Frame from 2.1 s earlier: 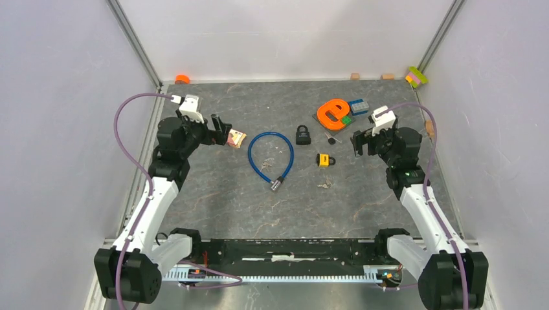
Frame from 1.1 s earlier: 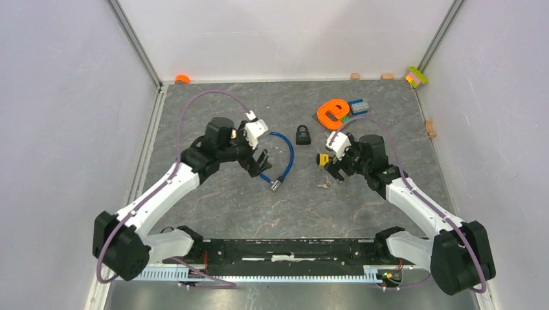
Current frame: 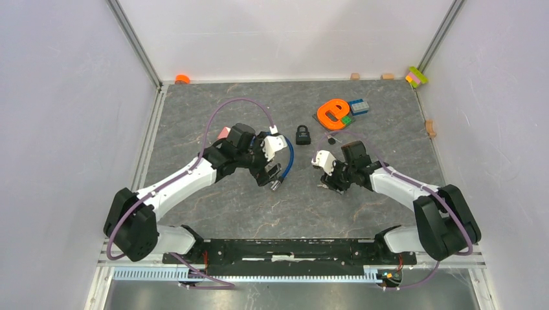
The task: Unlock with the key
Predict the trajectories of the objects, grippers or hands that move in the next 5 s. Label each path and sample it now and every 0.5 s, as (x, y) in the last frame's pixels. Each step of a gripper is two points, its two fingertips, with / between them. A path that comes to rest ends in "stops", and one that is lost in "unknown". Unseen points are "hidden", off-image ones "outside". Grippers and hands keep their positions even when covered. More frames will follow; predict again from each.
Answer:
small silver keys: (325, 183) (325, 183) (325, 183) (325, 182) (323, 181) hidden (300, 162) (303, 154) (308, 147) (312, 145) (307, 143)
robot's left gripper: (268, 156)/(277, 177) (266, 155)/(276, 176) (267, 149)/(278, 170) (267, 151)/(277, 172) (267, 152)/(277, 173) (277, 148)/(286, 170) (292, 147)/(295, 168) (288, 147)/(295, 152) (301, 150)/(303, 142) (304, 147)/(305, 138) (304, 145)/(303, 141)
robot's right gripper: (330, 187)/(334, 176) (331, 179)/(331, 177) (327, 177)/(330, 169) (327, 183)/(330, 175) (327, 178)/(327, 178) (316, 162)/(316, 162) (302, 161)/(302, 161) (309, 152)/(309, 152) (312, 141)/(312, 141) (313, 143)/(313, 143) (307, 142)/(307, 142)

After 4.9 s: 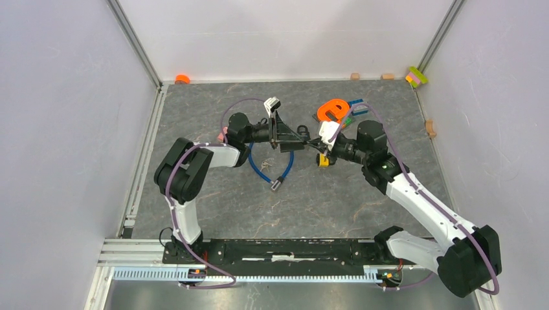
small silver keys: (308, 143) (302, 146) (304, 145) (305, 144) (305, 145) (305, 147) (304, 152) (303, 156) (302, 160) (302, 163) (302, 165)
robot's left gripper: (304, 146)/(304, 139) (299, 136)/(303, 149) (303, 147)/(306, 157) (304, 151)/(305, 153) (305, 148)/(307, 151) (306, 151)/(306, 151) (302, 157)/(302, 157) (303, 159)/(303, 159) (303, 160)/(303, 160) (302, 164)/(302, 165) (301, 166)/(301, 166)
robot's right gripper: (308, 142)/(308, 142) (303, 144)/(303, 144) (304, 139)/(304, 139) (305, 140)/(305, 140) (305, 141)/(305, 141) (306, 141)/(306, 141) (307, 151)/(312, 138) (304, 161)/(306, 149) (303, 158)/(303, 158) stops

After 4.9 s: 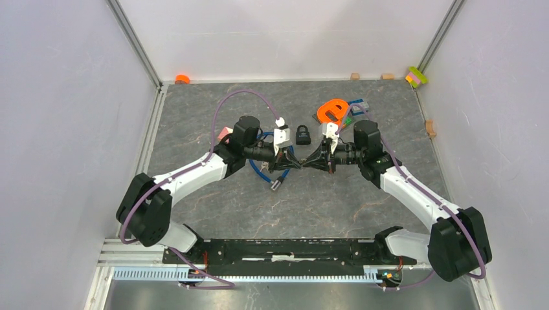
robot's left gripper: (301, 166)/(301, 166) (301, 167)/(301, 167) (298, 167)/(298, 167) (288, 170)/(288, 170) (290, 171)/(290, 171) (291, 173)/(291, 173) (290, 173)/(290, 173) (288, 158)/(290, 168) (293, 150)/(295, 169) (297, 159)/(298, 162) (297, 166)/(297, 166)
robot's right gripper: (303, 162)/(303, 162) (304, 163)/(304, 163) (306, 165)/(307, 159) (303, 161)/(306, 148) (294, 169)/(294, 159) (292, 169)/(292, 165) (292, 168)/(292, 168) (297, 165)/(297, 165) (301, 158)/(301, 158) (302, 157)/(302, 157) (301, 163)/(302, 160)

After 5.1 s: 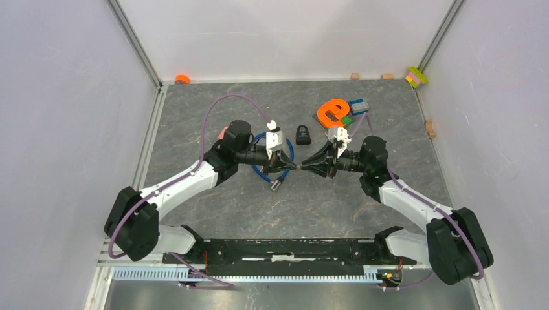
blue cable lock: (271, 160) (271, 160) (271, 160) (271, 160) (271, 160) (269, 156) (267, 148) (269, 139) (271, 128) (268, 136) (267, 143)
small silver keys: (299, 167) (305, 162) (311, 157) (317, 153) (323, 148) (323, 147) (323, 147) (318, 148) (311, 147) (315, 149) (319, 152)
robot's left gripper: (297, 167)/(297, 167) (296, 167)/(296, 167) (279, 138)/(288, 158) (276, 152)/(286, 167) (280, 169)/(288, 180) (282, 175)/(285, 178) (281, 158)/(281, 158) (284, 144)/(284, 144) (282, 127)/(282, 127) (281, 135)/(281, 135) (283, 150)/(289, 148)
robot's right gripper: (301, 165)/(302, 162) (301, 166)/(301, 166) (313, 158)/(313, 158) (322, 153)/(322, 153) (328, 150)/(328, 150) (329, 149)/(329, 149) (327, 148)/(327, 148) (322, 149)/(322, 149) (315, 147)/(315, 147) (319, 149)/(319, 149) (322, 152)/(322, 152)

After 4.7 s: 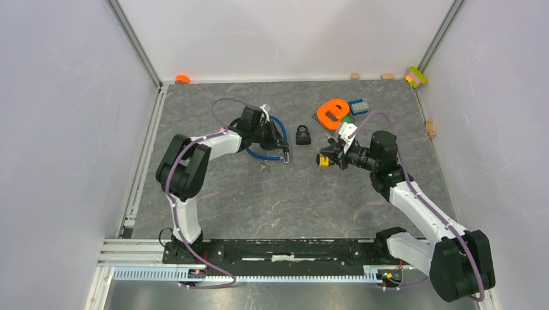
blue cable lock: (268, 140) (267, 145) (267, 145) (267, 145) (266, 144) (261, 150) (259, 155) (265, 160) (268, 167) (269, 171) (269, 173)
robot's left gripper: (286, 145)/(287, 144) (280, 147)/(294, 147) (283, 155)/(286, 168) (279, 157)/(279, 167) (278, 164)/(278, 164) (277, 154)/(277, 154) (277, 165)/(277, 165) (292, 165)/(292, 165) (297, 168)/(297, 168) (299, 172)/(299, 172) (298, 173)/(298, 173)
robot's right gripper: (321, 150)/(321, 150) (323, 152)/(323, 152) (325, 151)/(325, 151) (326, 152)/(326, 152) (327, 152)/(327, 152) (328, 154)/(328, 154) (318, 162)/(318, 162) (315, 162)/(315, 162) (320, 164)/(320, 164) (314, 164)/(314, 164) (313, 168)/(313, 168)

